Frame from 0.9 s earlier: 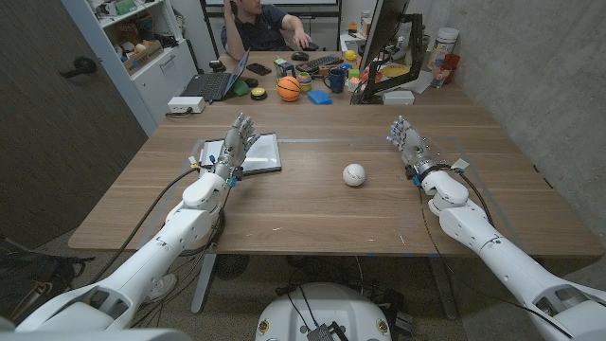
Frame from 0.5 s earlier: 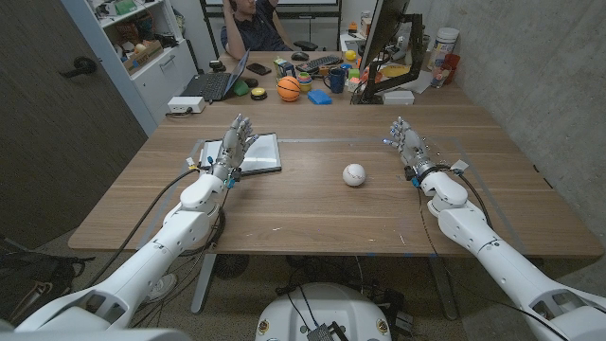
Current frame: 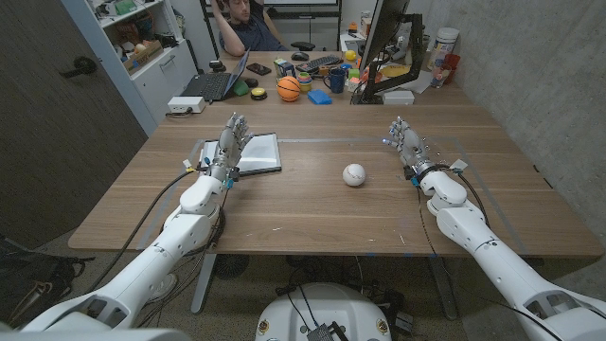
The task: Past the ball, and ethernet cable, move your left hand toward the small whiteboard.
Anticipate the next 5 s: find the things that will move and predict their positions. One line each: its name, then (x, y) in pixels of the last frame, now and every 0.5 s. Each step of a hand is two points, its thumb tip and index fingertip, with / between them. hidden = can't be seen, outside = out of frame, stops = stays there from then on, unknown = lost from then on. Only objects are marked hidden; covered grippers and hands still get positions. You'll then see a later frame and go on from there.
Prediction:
left robot hand: (253, 134)/(243, 117) (236, 129)/(227, 110) (214, 117)/(208, 98) (203, 95)/(196, 84) (203, 86)/(192, 71) (207, 81)/(194, 63) (211, 83)/(199, 64) (215, 87)/(206, 68) (220, 95)/(211, 77) (225, 104)/(215, 86) (230, 114)/(219, 95)

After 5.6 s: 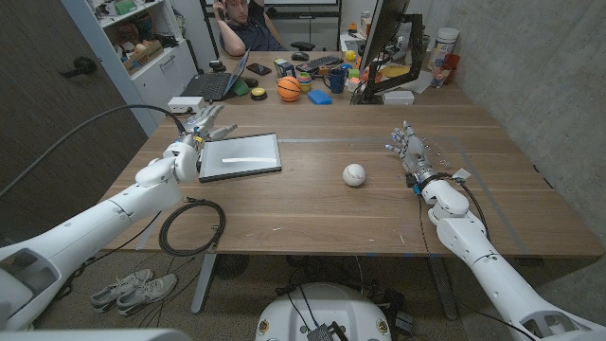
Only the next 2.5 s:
left robot hand: (237, 125)/(223, 105) (240, 135)/(226, 115) (241, 141)/(229, 122) (242, 145)/(230, 127) (239, 148)/(231, 132) (239, 150)/(232, 134)

